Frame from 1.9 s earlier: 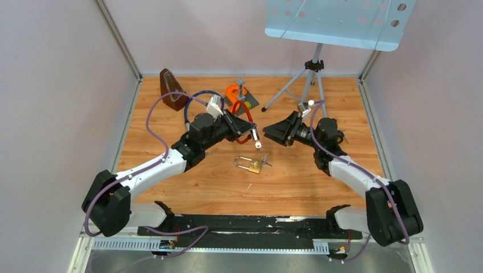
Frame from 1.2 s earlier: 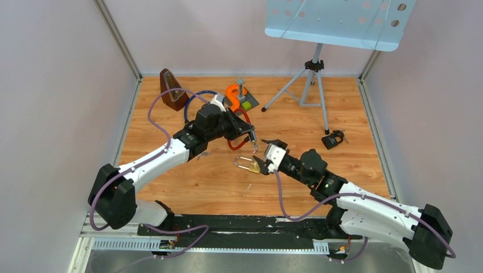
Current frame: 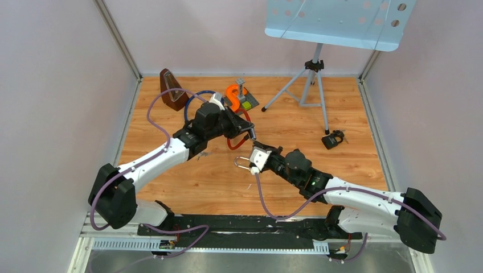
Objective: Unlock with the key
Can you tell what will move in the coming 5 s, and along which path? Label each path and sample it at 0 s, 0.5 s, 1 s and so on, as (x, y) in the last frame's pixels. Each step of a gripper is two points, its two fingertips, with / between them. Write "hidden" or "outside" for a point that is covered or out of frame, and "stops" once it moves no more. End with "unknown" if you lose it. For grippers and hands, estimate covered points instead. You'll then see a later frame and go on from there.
red cable lock: (241, 128) (241, 129) (241, 129) (240, 128) (241, 126) (252, 127) (251, 126) (253, 126) (262, 125) (264, 139) (265, 141)
small silver keys: (255, 146) (254, 146) (254, 146) hidden hidden (268, 146) (269, 144) (272, 143) (290, 140) (295, 156) (297, 158)
robot's left gripper: (251, 126)/(252, 125) (251, 126)/(252, 125) (251, 126)/(252, 125) (251, 126)/(252, 125) (249, 126)/(252, 124) (223, 119)/(240, 120) (236, 131)/(249, 146) (259, 139)/(259, 139) (253, 144)/(253, 145) (230, 147)/(230, 152) (220, 139)/(222, 158)
robot's right gripper: (254, 145)/(254, 144) (248, 150)/(258, 140) (252, 132)/(263, 130) (249, 136)/(259, 135) (251, 136)/(254, 136) (263, 132)/(266, 133) (262, 132)/(265, 132) (265, 131)/(268, 132) (286, 125)/(289, 126) (291, 144)/(294, 145) (296, 146)/(299, 148)

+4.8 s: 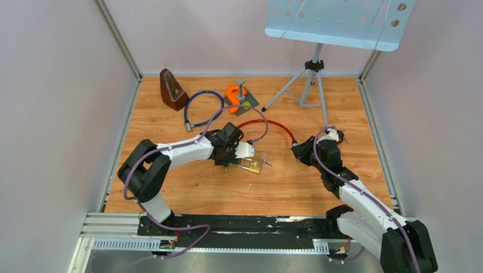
blue cable lock: (204, 110) (204, 110) (204, 110) (203, 111) (200, 125) (211, 140) (211, 147) (191, 141) (195, 145) (202, 149) (206, 151)
small silver keys: (297, 158) hidden (312, 161) (312, 161) (312, 161) hidden hidden hidden hidden hidden hidden
small silver keys: hidden (203, 155) (203, 155) (203, 155) (203, 155) (208, 158) (210, 161) (209, 164) hidden hidden hidden
robot's left gripper: (221, 145)/(222, 160) (196, 112)/(213, 125) (169, 120)/(189, 116) (179, 127)/(191, 122) (185, 141)/(187, 140) (206, 171)/(208, 169) (195, 163)/(197, 161) (180, 161)/(182, 158) (181, 161)/(182, 158) (188, 169)/(190, 166) (200, 174)/(210, 162)
robot's right gripper: (293, 148)/(296, 149) (302, 147)/(307, 150) (305, 131)/(318, 136) (308, 133)/(321, 138) (301, 139)/(311, 140) (283, 146)/(292, 145) (251, 155)/(258, 151) (217, 155)/(223, 149) (210, 161)/(215, 155) (234, 174)/(235, 172) (248, 183)/(250, 179)

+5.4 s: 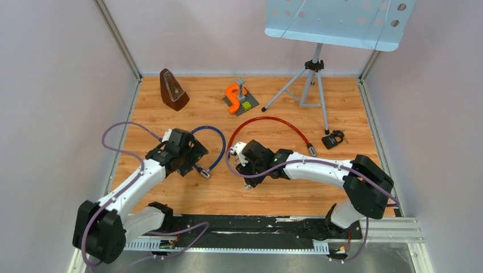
small silver keys: (248, 186) hidden hidden hidden hidden (244, 156) (244, 157) (244, 150) (245, 137) (248, 130) (248, 130)
robot's left gripper: (192, 167)/(206, 152) (169, 150)/(188, 140) (168, 152)/(188, 143) (182, 149)/(201, 143) (215, 143)/(228, 146) (237, 147)/(243, 155) (245, 150)/(247, 155) (245, 146)/(245, 146) (245, 126)/(245, 126) (247, 119)/(247, 119) (247, 117)/(247, 117)
robot's right gripper: (247, 183)/(251, 178) (246, 190)/(250, 185) (246, 187)/(248, 185) (248, 184)/(248, 183) (248, 168)/(249, 167) (246, 159)/(246, 158) (245, 160)/(245, 160) (244, 160)/(246, 155) (254, 142)/(258, 136) (254, 126)/(256, 122) (253, 125)/(255, 120)

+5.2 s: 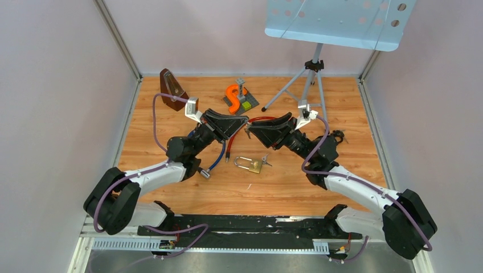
small silver keys: (248, 130) (248, 128) (248, 128) (249, 128) (249, 131) (252, 131) (251, 137) (247, 147) (242, 153) (239, 155) (236, 162)
robot's left gripper: (248, 117)/(248, 117) (248, 116)/(248, 116) (248, 116)/(248, 116) (248, 116)/(248, 116) (248, 116)/(248, 116) (234, 114)/(240, 119) (196, 137)/(215, 130) (189, 165)/(201, 157) (191, 170)/(202, 163) (194, 169)/(200, 165) (205, 167)/(205, 167)
robot's right gripper: (250, 126)/(252, 123) (250, 125)/(251, 123) (251, 125)/(252, 122) (251, 124)/(252, 122) (251, 124)/(251, 123) (254, 124)/(255, 124) (253, 134)/(253, 134) (248, 144)/(248, 144) (245, 150)/(245, 150) (242, 152)/(242, 152) (237, 159)/(237, 159)

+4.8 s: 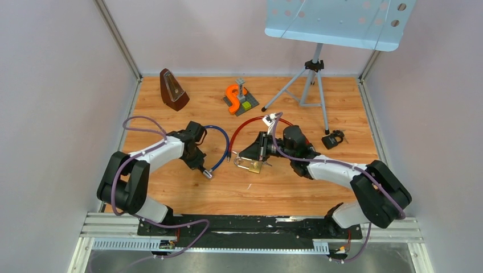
blue cable lock: (210, 151) (215, 146) (218, 143) (220, 139) (220, 137) (220, 137) (219, 137) (219, 137) (217, 136) (215, 135) (217, 141)
small silver keys: (237, 157) (235, 165) (236, 166) (236, 165) (236, 164) (236, 164) (235, 164) (234, 164) (233, 163) (232, 164) (229, 169)
robot's left gripper: (200, 166)/(200, 166) (207, 161)/(207, 161) (212, 159)/(212, 159) (215, 156)/(215, 156) (216, 154)/(216, 154) (216, 154)/(216, 154) (216, 154)/(216, 154) (215, 153)/(215, 153) (216, 154)/(216, 154) (213, 153)/(213, 153) (211, 156)/(211, 156)
robot's right gripper: (239, 154)/(239, 154) (236, 163)/(236, 163) (237, 162)/(237, 162) (237, 161)/(237, 161) (237, 160)/(237, 160) (236, 160)/(237, 160) (235, 159)/(235, 159) (234, 159)/(234, 160) (232, 158)/(232, 158) (232, 158)/(232, 159) (236, 152)/(244, 148)

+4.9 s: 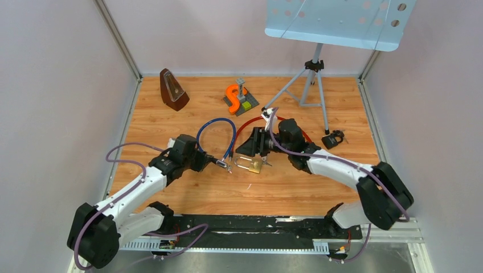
blue cable lock: (217, 142) (218, 141) (219, 141) (218, 141) (215, 140) (217, 139) (236, 139) (237, 137) (231, 138) (225, 142) (223, 144)
small silver keys: (229, 170) (227, 170) (226, 170) (225, 170) (224, 170) (222, 161) (220, 162) (216, 162) (203, 165) (184, 174) (177, 177)
robot's left gripper: (211, 157)/(211, 157) (209, 155)/(209, 155) (209, 155)/(209, 155) (209, 154)/(209, 154) (207, 155)/(207, 155) (209, 151)/(209, 151) (213, 157)/(215, 143) (215, 155)/(216, 154) (200, 148)/(204, 145) (179, 145)/(199, 137) (148, 125)/(172, 119)
robot's right gripper: (236, 151)/(243, 150) (241, 172)/(244, 158) (231, 176)/(230, 166) (224, 170)/(223, 168) (221, 168)/(221, 167) (223, 160)/(223, 160) (221, 162)/(222, 162) (221, 166)/(223, 164) (246, 148)/(260, 144) (267, 152)/(285, 149) (250, 154)/(263, 149)

